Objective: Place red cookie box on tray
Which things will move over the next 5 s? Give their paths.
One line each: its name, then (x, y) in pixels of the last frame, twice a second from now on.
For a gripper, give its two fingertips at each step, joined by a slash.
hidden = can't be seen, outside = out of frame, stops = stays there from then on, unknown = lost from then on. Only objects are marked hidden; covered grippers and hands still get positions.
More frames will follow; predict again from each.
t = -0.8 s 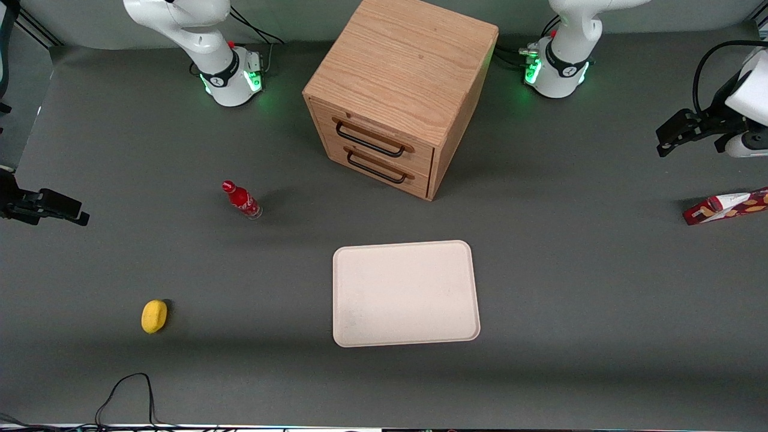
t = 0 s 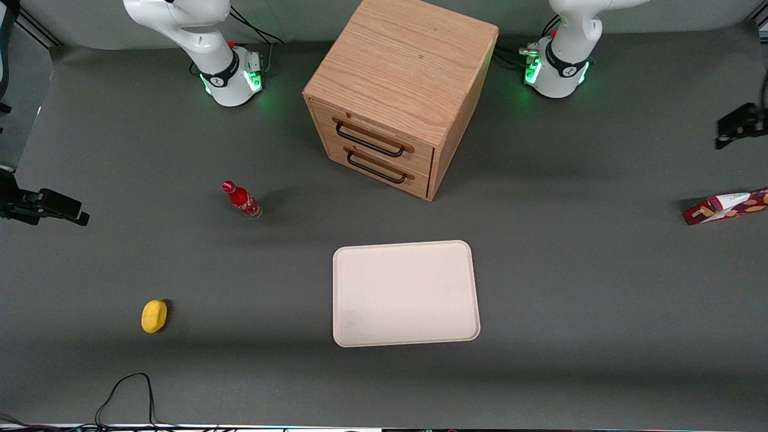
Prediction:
red cookie box: (731, 205) (731, 205) (731, 205) (731, 205) (731, 205) (731, 205) (734, 212) (718, 220) (667, 227) (617, 235) (564, 252)
gripper: (722, 143)/outside outside outside (764, 163)/outside (746, 175)/(763, 204) (754, 186)/(761, 196) (755, 195)/(755, 196) (760, 200)/(760, 201) (729, 201)/(730, 201) (625, 220)/(626, 221) (513, 251)/(514, 251)

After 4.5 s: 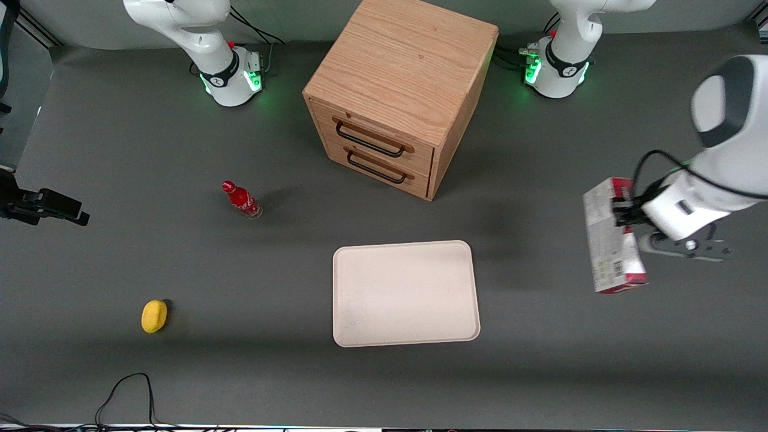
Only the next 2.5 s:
red cookie box: (614, 235) (561, 253) (508, 270) (464, 284) stops
gripper: (619, 222)/(620, 222) (508, 253)/(509, 253) (470, 274)/(471, 274) (461, 280)/(471, 280) (517, 284)/(560, 281) (645, 227)/(692, 218)

